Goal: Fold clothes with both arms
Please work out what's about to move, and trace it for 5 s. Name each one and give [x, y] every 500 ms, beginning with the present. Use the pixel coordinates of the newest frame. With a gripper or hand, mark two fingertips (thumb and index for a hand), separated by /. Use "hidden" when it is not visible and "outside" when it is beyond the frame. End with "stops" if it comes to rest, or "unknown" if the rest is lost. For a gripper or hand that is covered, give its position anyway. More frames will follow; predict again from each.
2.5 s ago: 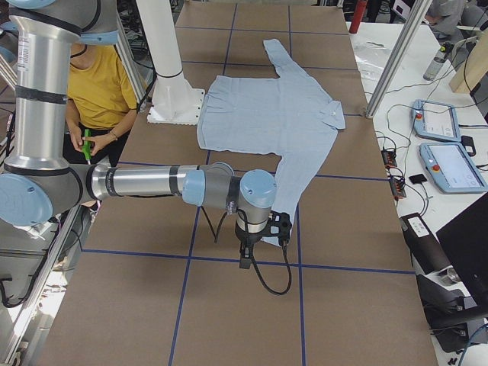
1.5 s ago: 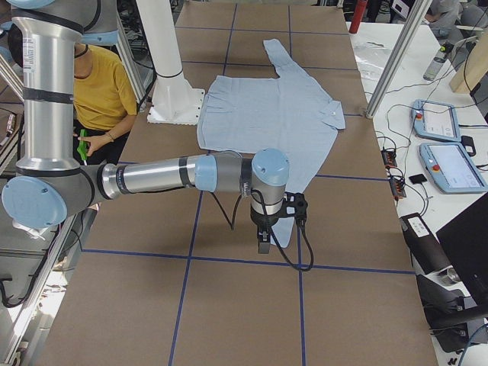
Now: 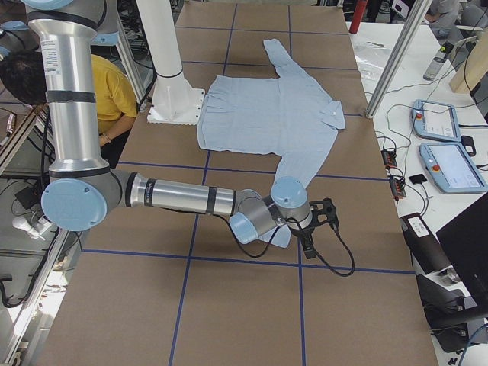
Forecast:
green-handled stick: hidden hidden [72, 142] hidden hidden hidden hidden hidden hidden [91, 149] [91, 149]
hand on the left: outside outside [59, 123]/[63, 130] outside outside outside outside outside outside [81, 128]/[82, 133] [81, 128]/[82, 133]
hand on the right: [88, 140]/[93, 151] outside outside outside outside outside outside outside outside [81, 126]/[78, 140] [81, 126]/[78, 139]
robot's right gripper: [305, 228]/[311, 253] [298, 231]/[303, 254] [290, 233]/[295, 253] [282, 238]/[287, 254] [286, 237]/[290, 251] [286, 240]/[289, 251] [285, 242]/[287, 249] [289, 237]/[289, 237] [303, 197]/[303, 197] [317, 145]/[317, 145] [317, 105]/[317, 106]

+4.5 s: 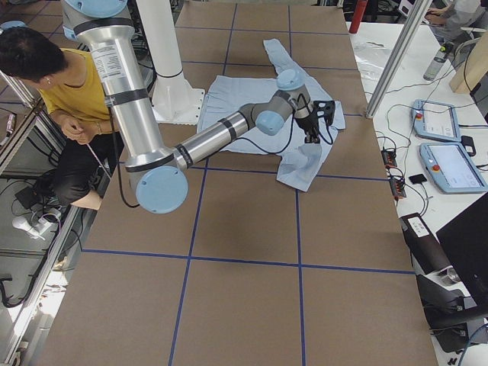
hand on the left: [81, 128]/[82, 133] [81, 128]/[82, 133] [82, 128]/[82, 132] [82, 127]/[82, 132] [81, 126]/[81, 131] [72, 123]/[71, 128] [63, 120]/[61, 126] stops
hand on the right: [81, 126]/[78, 140] [81, 126]/[78, 139] [81, 125]/[78, 139] [81, 125]/[78, 139] [80, 124]/[77, 138] [77, 125]/[74, 137] [73, 125]/[71, 137] [73, 129]/[73, 139] stops
robot's left gripper: outside outside outside outside outside outside outside/[284, 4] [284, 16]/[277, 21] [275, 27]/[270, 32] [270, 35]/[266, 41] [267, 39]/[263, 44]
robot's right gripper: [318, 142]/[318, 142] [316, 104]/[316, 104] [313, 84]/[313, 84] [304, 77]/[304, 77] [305, 71]/[304, 74] [311, 65]/[307, 77] [320, 87]/[318, 101] [315, 122]/[319, 139] [305, 155]/[311, 176] [303, 159]/[309, 180] [303, 159]/[309, 180]

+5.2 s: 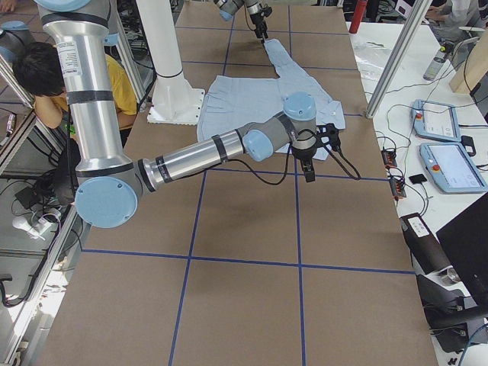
hand on the left: [63, 120]/[61, 126] [64, 119]/[63, 125] [65, 119]/[65, 124] [66, 119]/[66, 124] [67, 122]/[67, 127] [70, 129]/[69, 135] [71, 133]/[70, 139] stops
robot's left gripper: [266, 40]/[263, 44] [266, 40]/[263, 44] [265, 40]/[262, 45] [265, 42]/[263, 44] [264, 44]/[264, 44] [271, 45]/[271, 45] [286, 51]/[286, 51] [294, 68]/[294, 68] [291, 79]/[291, 79] [289, 94]/[289, 94] [279, 116]/[276, 118]

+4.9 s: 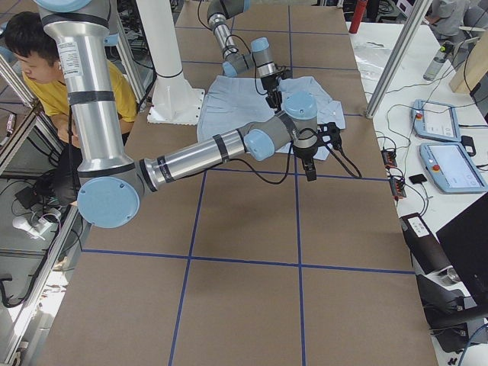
hand on the left: [72, 133]/[72, 140] [74, 133]/[72, 138] [75, 133]/[73, 137] [76, 133]/[73, 136] [76, 133]/[73, 136] [76, 133]/[72, 135] [75, 131]/[71, 134] [76, 126]/[72, 130] [76, 122]/[73, 128] [75, 124]/[72, 129] [69, 126]/[66, 131]
hand on the right: [73, 136]/[75, 146] [74, 134]/[72, 144] [74, 131]/[70, 143] [75, 130]/[68, 141] [75, 129]/[68, 141] [74, 129]/[67, 140] stops
robot's left gripper: [280, 114]/[278, 116] [276, 116]/[270, 121] [272, 98]/[264, 104] [264, 78]/[256, 84] [249, 70]/[243, 75] [232, 74]/[228, 81] [223, 75]/[221, 82] [222, 77]/[221, 82] stops
robot's right gripper: [304, 157]/[310, 179] [305, 157]/[311, 178] [295, 144]/[298, 165] [265, 128]/[263, 146] [236, 127]/[232, 142] [227, 127]/[224, 143] [226, 128]/[222, 143] [225, 128]/[222, 143] [225, 128]/[221, 144] [220, 132]/[216, 147] [214, 137]/[210, 149]

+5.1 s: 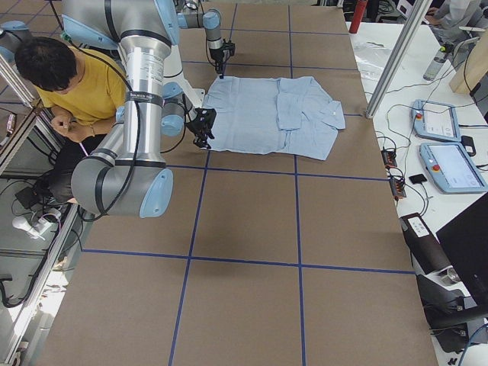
light blue shirt: [270, 116] [270, 116] [270, 116] [270, 116] [269, 115] [265, 111] [258, 107] [254, 105] [263, 108] [270, 112] [273, 114]
green-handled stick: [85, 153] [85, 153] [84, 153] [84, 153] [83, 154] [80, 157] [80, 163] [81, 169] stops
hand on the left: [69, 126]/[66, 131] [68, 127]/[65, 132] [67, 128]/[64, 134] [66, 128]/[63, 134] [66, 129]/[63, 134] [67, 130]/[63, 134] [67, 135]/[63, 140] [67, 141]/[64, 147] [69, 144]/[66, 149] stops
hand on the right: [72, 126]/[66, 136] [71, 127]/[65, 137] [70, 128]/[65, 138] [70, 128]/[64, 138] [69, 129]/[64, 139] [69, 131]/[65, 141] [69, 135]/[65, 146] [70, 140]/[65, 152] [72, 142]/[66, 154] [71, 142]/[63, 155] [70, 141]/[59, 155]
robot's left gripper: [222, 79]/[222, 79] [223, 79]/[223, 79] [223, 79]/[223, 79] [223, 79]/[223, 79] [223, 78]/[223, 78] [221, 69]/[221, 69] [208, 43]/[208, 43] [210, 46]/[210, 46] [240, 49]/[240, 49] [267, 51]/[267, 51] [283, 70]/[283, 70]
robot's right gripper: [213, 138]/[210, 149] [210, 144]/[207, 153] [209, 145]/[207, 152] [209, 145]/[207, 151] [206, 147]/[205, 148] [202, 137]/[202, 137] [187, 111]/[187, 111] [195, 109]/[195, 109] [227, 103]/[227, 103] [260, 95]/[260, 95] [286, 120]/[286, 120]

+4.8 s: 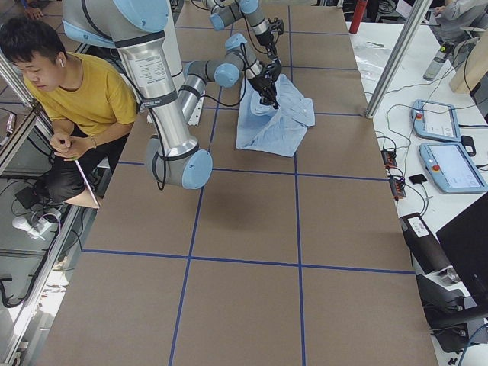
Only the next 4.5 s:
hand on the right: [70, 141]/[59, 155] [70, 140]/[58, 155] [70, 140]/[59, 155] [71, 141]/[61, 154] [71, 142]/[63, 154] [71, 142]/[63, 154] [72, 142]/[64, 153] [73, 141]/[64, 152] [73, 138]/[64, 149] [73, 135]/[64, 147]
robot's left gripper: [277, 64]/[277, 64] [291, 71]/[291, 71] [295, 69]/[295, 69] [297, 74]/[297, 75] [292, 69]/[289, 75] [270, 65]/[265, 71] [256, 73]/[252, 79] [255, 76]/[252, 81] [252, 79]/[250, 83] [250, 80]/[250, 80]
robot's right gripper: [277, 108]/[277, 108] [296, 131]/[296, 131] [299, 139]/[299, 139] [299, 142]/[299, 143] [297, 127]/[294, 140] [296, 123]/[293, 137] stops

